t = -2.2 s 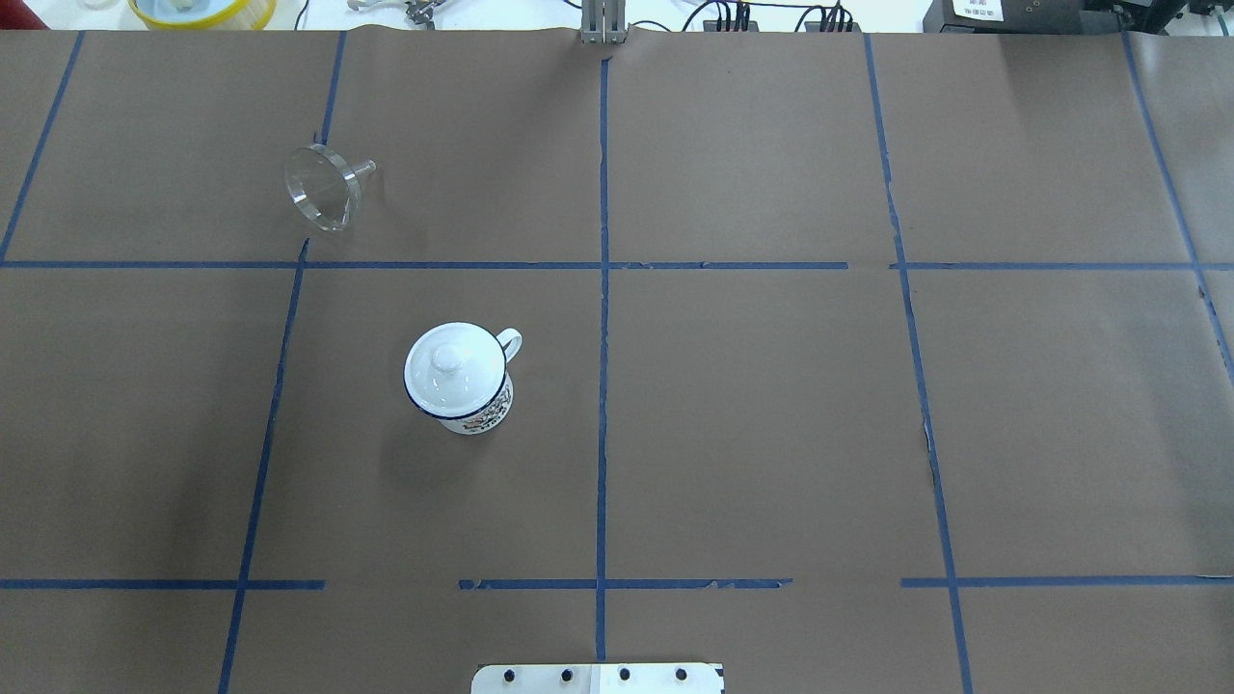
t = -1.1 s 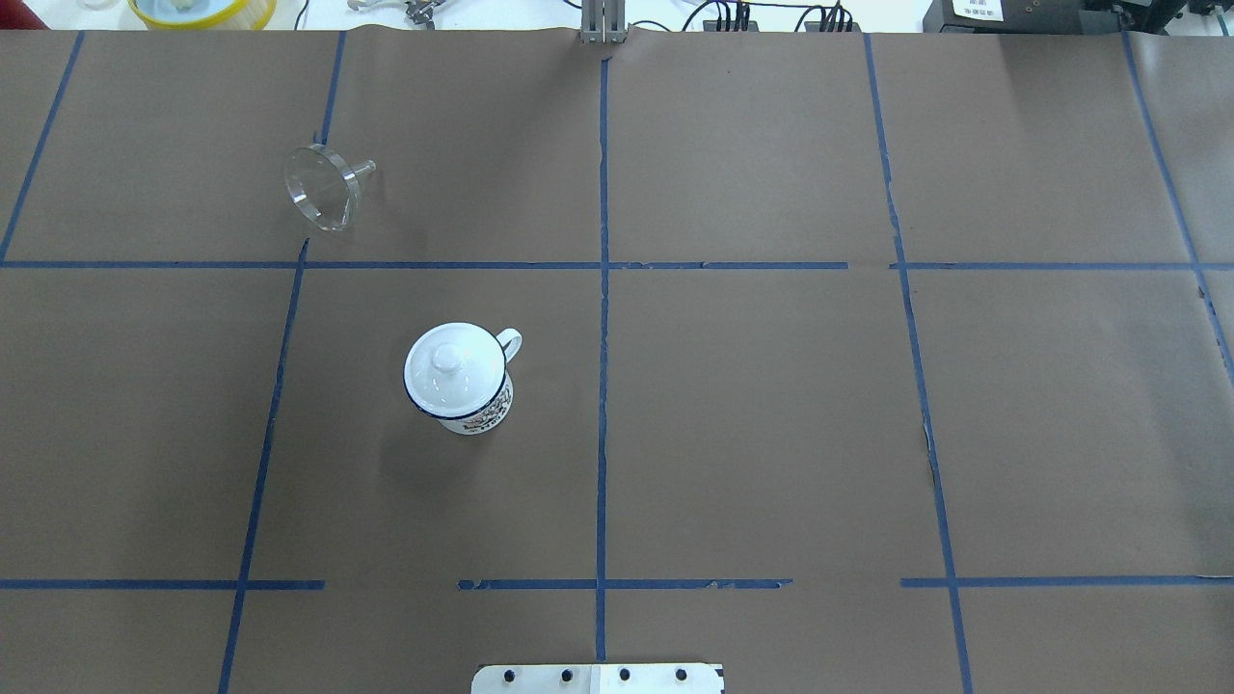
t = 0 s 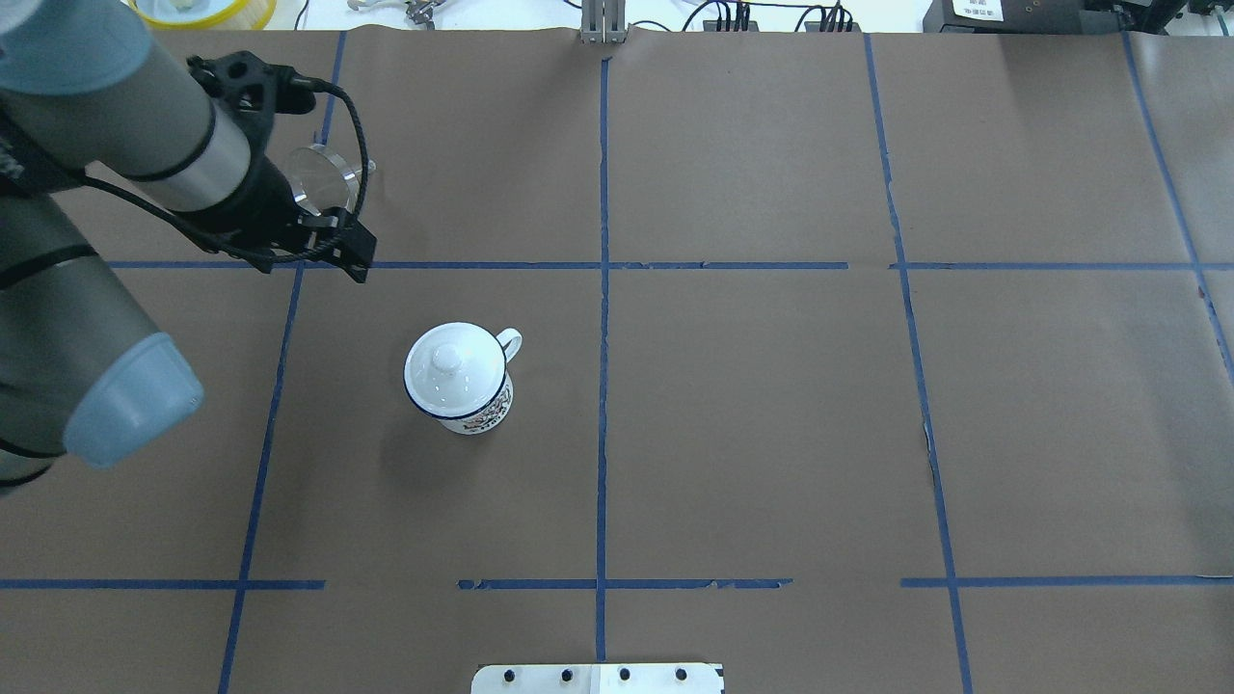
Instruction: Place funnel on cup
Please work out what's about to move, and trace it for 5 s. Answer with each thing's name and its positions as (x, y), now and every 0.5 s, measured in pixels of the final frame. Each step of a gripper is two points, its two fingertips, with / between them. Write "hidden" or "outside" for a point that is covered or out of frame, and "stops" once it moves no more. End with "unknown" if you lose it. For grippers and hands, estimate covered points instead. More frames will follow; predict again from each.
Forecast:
white round lid with knob: (455, 368) (455, 368) (455, 368) (455, 368) (455, 368) (456, 369) (449, 362) (429, 341) (353, 325) (310, 356) (317, 378)
robot's left gripper: (274, 266)/(359, 275) (373, 340)/(459, 338) (404, 351)/(478, 348) (421, 357)/(468, 355) (425, 358)/(467, 356) (431, 362)/(470, 361) (438, 363)/(468, 362) (420, 345)/(452, 345) (328, 306)/(362, 308) (270, 349)/(301, 351) (296, 381)/(325, 382)

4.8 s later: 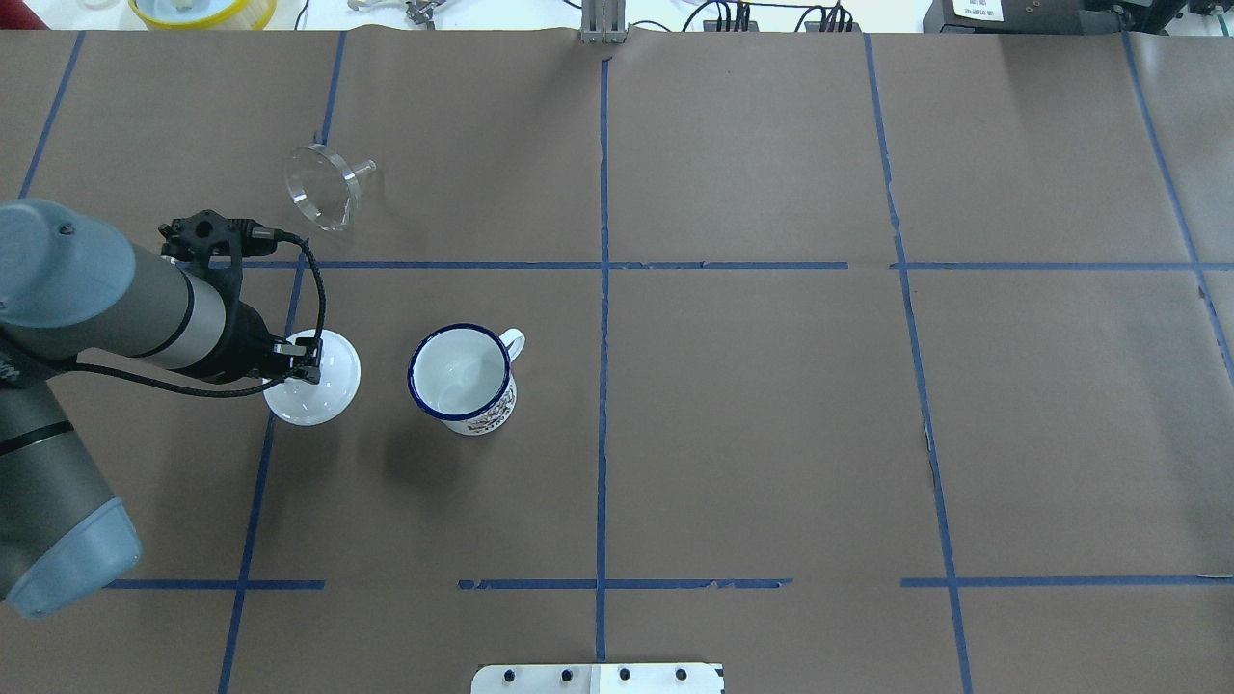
robot's left gripper: (286, 372)/(315, 373) (302, 376)/(329, 377) (286, 370)/(347, 373) (279, 310)/(353, 307) (296, 252)/(362, 227) (299, 224)/(351, 186) (320, 191)/(361, 145) (335, 177)/(363, 144) (348, 165)/(355, 157) (354, 154)/(356, 151) (353, 124)/(355, 122)

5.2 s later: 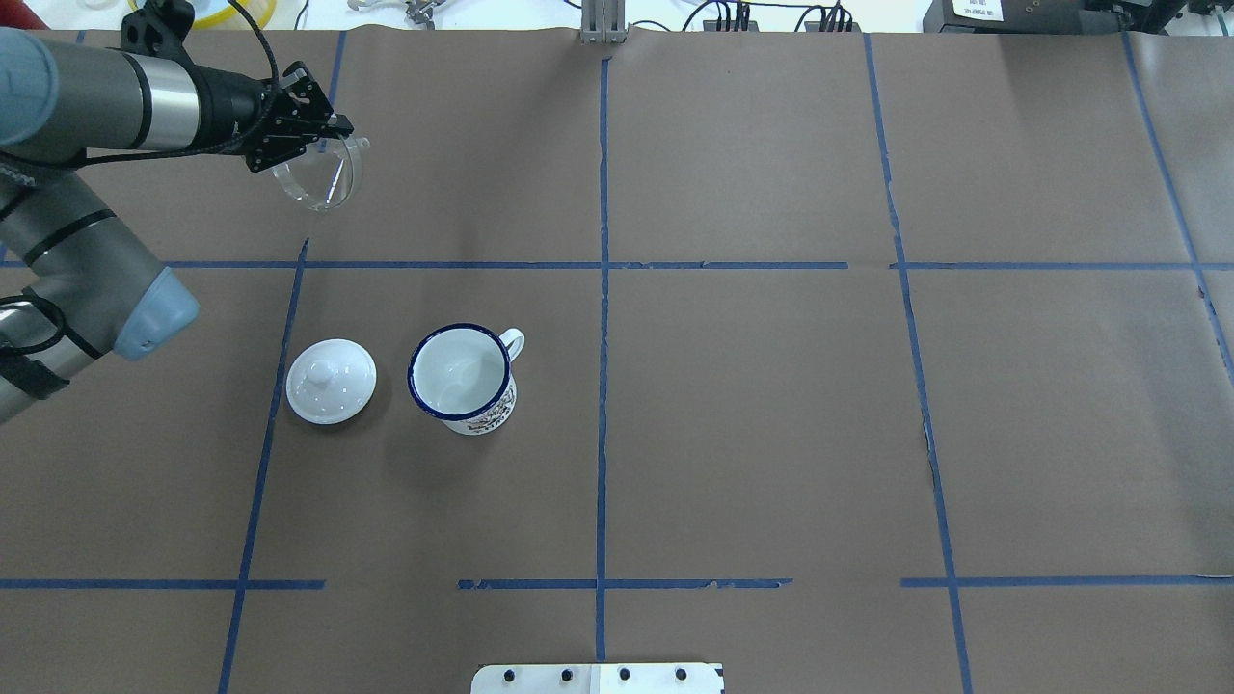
clear glass funnel: (316, 168) (288, 176) (305, 208) (392, 286) (449, 341) (454, 357) (456, 367) stops
robot's left gripper: (348, 129)/(350, 126) (324, 137)/(327, 135) (369, 190)/(374, 188) (447, 292)/(451, 291) (493, 336)/(497, 336) (487, 343)/(497, 343) (453, 344)/(528, 344) (399, 248)/(482, 241) (161, 108)/(246, 110) outside outside

